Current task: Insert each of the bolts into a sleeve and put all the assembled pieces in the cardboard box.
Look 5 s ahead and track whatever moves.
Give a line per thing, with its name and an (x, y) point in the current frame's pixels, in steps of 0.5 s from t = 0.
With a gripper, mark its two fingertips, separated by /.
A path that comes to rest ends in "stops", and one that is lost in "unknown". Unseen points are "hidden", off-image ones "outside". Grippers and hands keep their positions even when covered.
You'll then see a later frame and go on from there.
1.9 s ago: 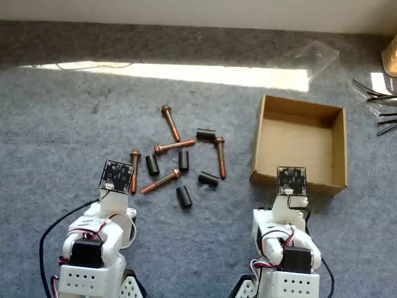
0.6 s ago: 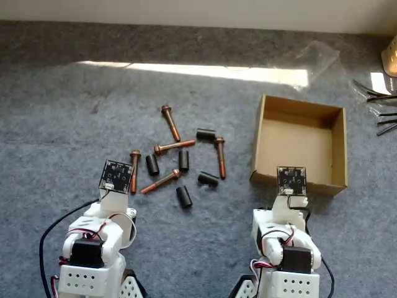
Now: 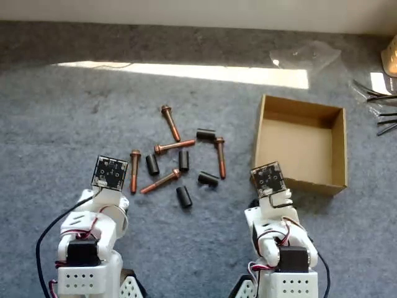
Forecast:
left gripper: (104, 192)/(108, 192) (86, 159)/(89, 160) (78, 150)/(82, 150) (90, 134)/(94, 135) (110, 154)/(115, 155) (95, 159)/(104, 159) (80, 163)/(93, 161) (80, 165)/(93, 162) stops
right gripper: (260, 197)/(264, 196) (269, 188)/(272, 187) (277, 176)/(281, 175) (278, 152)/(282, 151) (256, 152)/(261, 151) (232, 148)/(239, 144) (209, 160)/(218, 148) (207, 165)/(217, 151) (200, 181)/(210, 167) (201, 186)/(212, 172) (202, 191)/(214, 175)

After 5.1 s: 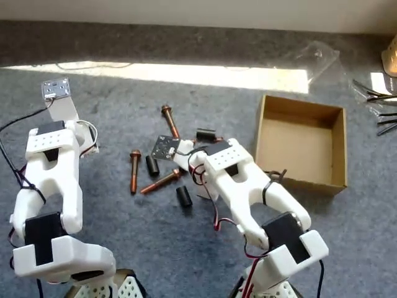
black sleeve: (184, 197) (184, 197) (184, 197) (179, 196) (157, 202) (129, 212) stops
right gripper: (202, 192)/(215, 176) (202, 190)/(215, 174) (201, 188)/(216, 174) (205, 177)/(221, 164) (208, 174)/(225, 161) (208, 184)/(224, 170) (205, 189)/(219, 175) (202, 191)/(218, 177) (200, 193)/(216, 179) (201, 193)/(216, 179) (204, 190)/(220, 176)

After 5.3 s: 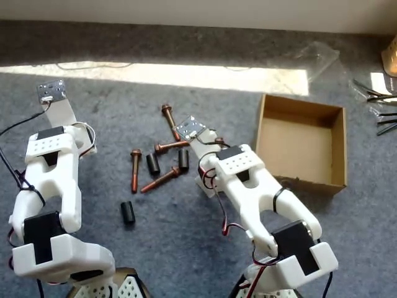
right gripper: (207, 188)/(222, 174) (207, 188)/(222, 174) (208, 191)/(224, 178) (208, 183)/(224, 169) (208, 186)/(223, 172) (202, 189)/(216, 174) (207, 189)/(222, 174) (212, 191)/(227, 176) (215, 194)/(230, 179) (225, 194)/(240, 179) (233, 192)/(248, 178)

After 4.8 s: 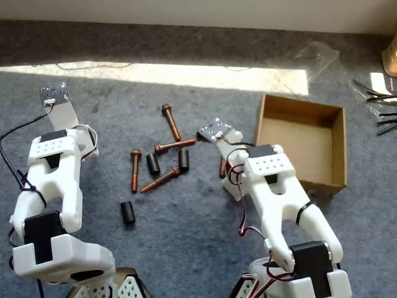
right gripper: (233, 192)/(248, 178) (233, 192)/(248, 178) (232, 193)/(252, 175) (233, 194)/(252, 174) (234, 191)/(255, 171) (229, 195)/(247, 175) (228, 197)/(244, 179) (228, 198)/(238, 187) (227, 192)/(237, 182) (230, 175)/(240, 165) (220, 163)/(233, 154)

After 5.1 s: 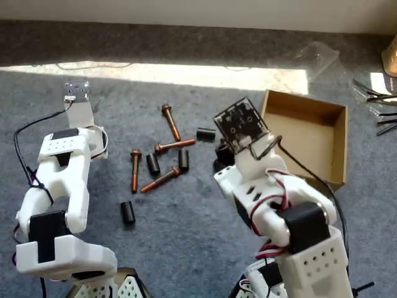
black sleeve: (225, 156) (229, 166) (231, 172) (231, 172) (231, 173) (231, 174) (227, 175) (218, 173) (205, 160) (200, 154) (196, 155)
copper-coloured bolt: (135, 171) (135, 171) (135, 171) (135, 171) (135, 171) (132, 166) (130, 157) (129, 144) (129, 127) (137, 115) (147, 108)
left gripper: (86, 168)/(99, 166) (97, 164)/(114, 165) (108, 161)/(127, 164) (116, 160)/(136, 163) (125, 160)/(145, 163) (126, 154)/(139, 156) (127, 145)/(136, 147) (127, 131)/(137, 133) (124, 111)/(136, 114) (130, 103)/(143, 107) (141, 98)/(155, 103)
right gripper: (217, 161)/(231, 152) (221, 168)/(236, 160) (223, 173)/(238, 165) (223, 173)/(238, 166) (223, 174)/(238, 166) (222, 175)/(237, 167) (218, 177)/(234, 169) (209, 174)/(225, 167) (196, 160)/(212, 154) (190, 152)/(206, 146) (186, 152)/(203, 148)

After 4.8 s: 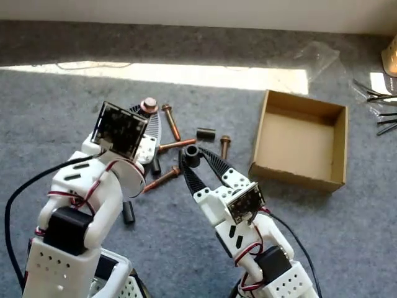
copper-coloured bolt: (148, 115) (145, 99) (167, 109) (189, 120) (190, 122) (193, 125) (195, 135) (197, 146) (198, 151) stops
left gripper: (143, 104)/(156, 110) (138, 89)/(154, 92) (160, 100)/(176, 104) (182, 110)/(198, 115) (184, 113)/(200, 118) (187, 115)/(203, 120) (189, 124)/(204, 129) (191, 134)/(206, 140) (191, 138)/(221, 151) (191, 138)/(236, 160) (190, 137)/(236, 161)
right gripper: (182, 151)/(199, 148) (190, 152)/(208, 148) (190, 153)/(207, 148) stops

